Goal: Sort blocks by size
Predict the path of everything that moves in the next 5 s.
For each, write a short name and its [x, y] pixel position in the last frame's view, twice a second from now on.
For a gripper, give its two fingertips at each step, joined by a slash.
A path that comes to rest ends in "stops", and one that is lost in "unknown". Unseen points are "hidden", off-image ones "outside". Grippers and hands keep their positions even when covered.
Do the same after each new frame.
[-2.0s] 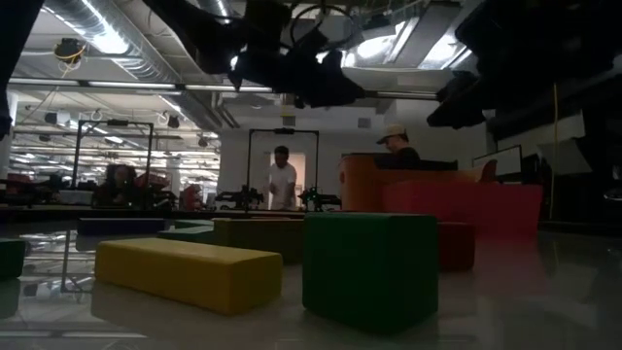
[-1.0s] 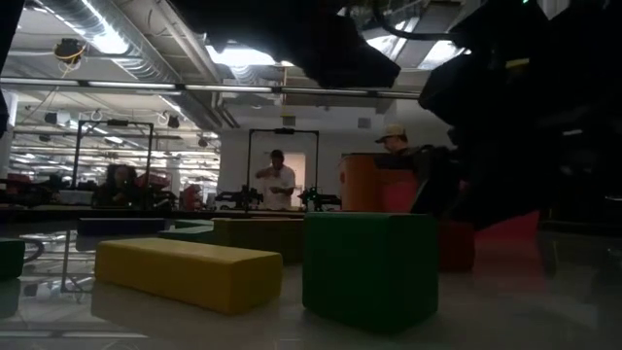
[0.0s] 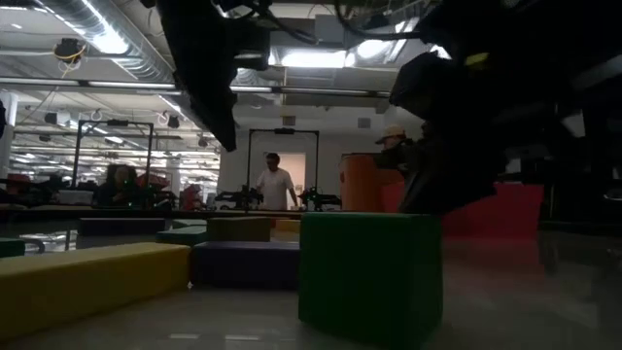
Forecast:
robot's right gripper: [394, 222]/[393, 222] [410, 182]/[409, 182] outside outside outside outside outside outside outside outside [620, 248]/[618, 251]

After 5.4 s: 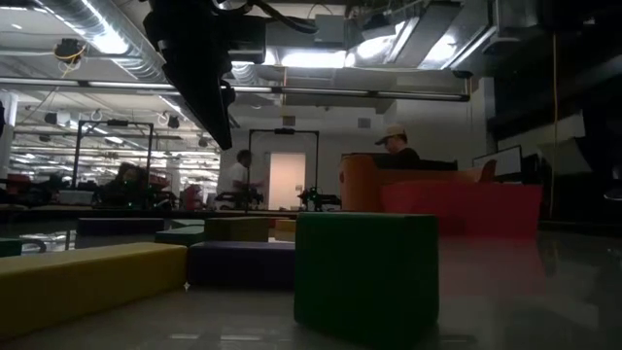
robot's right gripper: outside outside outside outside outside outside outside outside outside outside [425, 260]/[449, 265]

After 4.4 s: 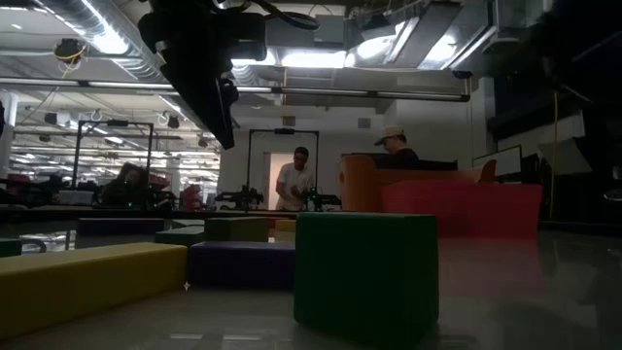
red rectangular block: hidden [503, 267] [450, 255] hidden [361, 156] [389, 141] [406, 132] hidden hidden hidden hidden
robot's left gripper: [230, 147]/[222, 138] [230, 147]/[222, 138] [231, 146]/[224, 138] [232, 148]/[230, 141] [227, 122]/[229, 114] [215, 127]/[217, 120] [199, 132]/[203, 124] [176, 131]/[178, 123] [162, 165]/[158, 164] [154, 194]/[148, 199] [165, 197]/[163, 200]
robot's right gripper: outside [436, 260]/[462, 267] [393, 245]/[411, 248] [356, 221]/[370, 222] [345, 122]/[353, 121] [394, 118]/[398, 112] [413, 138]/[419, 132] [420, 138]/[428, 129] [440, 78]/[451, 73] [475, 63]/[486, 68] [477, 85]/[481, 95]

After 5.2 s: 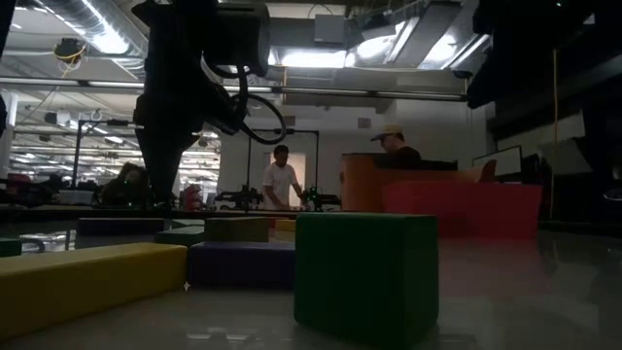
long dark blue block: [121, 227] [121, 227] [121, 227] [121, 227] [159, 202] [223, 161] hidden hidden hidden hidden hidden
robot's left gripper: [164, 197]/[163, 200] [158, 209]/[158, 214] [156, 208]/[158, 214] [146, 215]/[150, 222] [132, 237]/[134, 241] [203, 177]/[207, 174] [373, 88]/[378, 82] [361, 121]/[370, 117] [309, 135]/[317, 131] [269, 194]/[270, 196] [262, 225]/[261, 228]
robot's right gripper: [473, 89]/[474, 101] [489, 86]/[481, 104] [499, 82]/[487, 101] [499, 82]/[487, 101] [494, 76]/[483, 96] [494, 76]/[482, 96] [492, 77]/[481, 97] [489, 78]/[479, 97] stops

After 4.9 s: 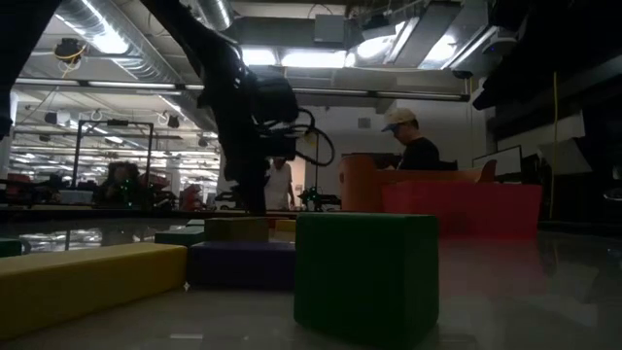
red rectangular block: [266, 224] [306, 188] [359, 139] hidden hidden hidden hidden hidden hidden hidden hidden
robot's left gripper: [263, 223]/[262, 226] [279, 211]/[280, 211] [365, 130]/[368, 126] [375, 134]/[384, 134] [371, 135]/[384, 135] [385, 133]/[398, 132] [397, 129]/[410, 128] stops
robot's right gripper: [490, 81]/[480, 100] [487, 106]/[478, 120] [490, 130]/[480, 140] [580, 106]/[550, 140] outside outside outside outside outside outside outside

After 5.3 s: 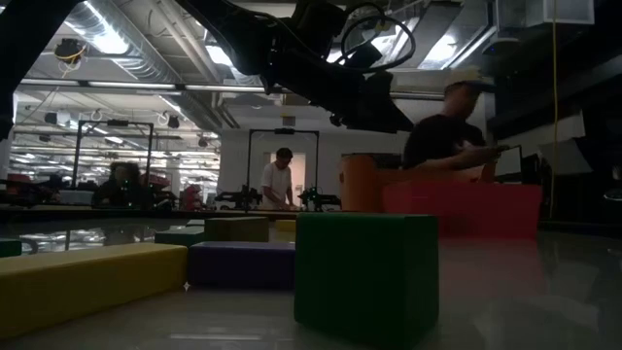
orange block: hidden hidden hidden [441, 131] [426, 142] hidden hidden hidden hidden hidden hidden
yellow rectangular block: [294, 227] [294, 227] [294, 227] [294, 227] [294, 227] [294, 227] [294, 227] [294, 227] [294, 213] [312, 175] [386, 95]
robot's left gripper: [397, 129]/[411, 127] [391, 125]/[403, 123] [332, 137]/[337, 135] [295, 156]/[293, 157] [293, 157]/[291, 158] [294, 163]/[291, 164] [313, 188]/[304, 190] [308, 217]/[298, 220] [294, 234]/[288, 236] [306, 178]/[303, 178] [386, 93]/[389, 94]
robot's right gripper: outside outside [604, 229]/[573, 219] [418, 125]/[410, 115] [421, 148]/[418, 139] [415, 157]/[415, 147] [432, 140]/[431, 130] [458, 91]/[458, 98] [507, 65]/[494, 78] [545, 73]/[538, 83] [598, 110]/[571, 131]

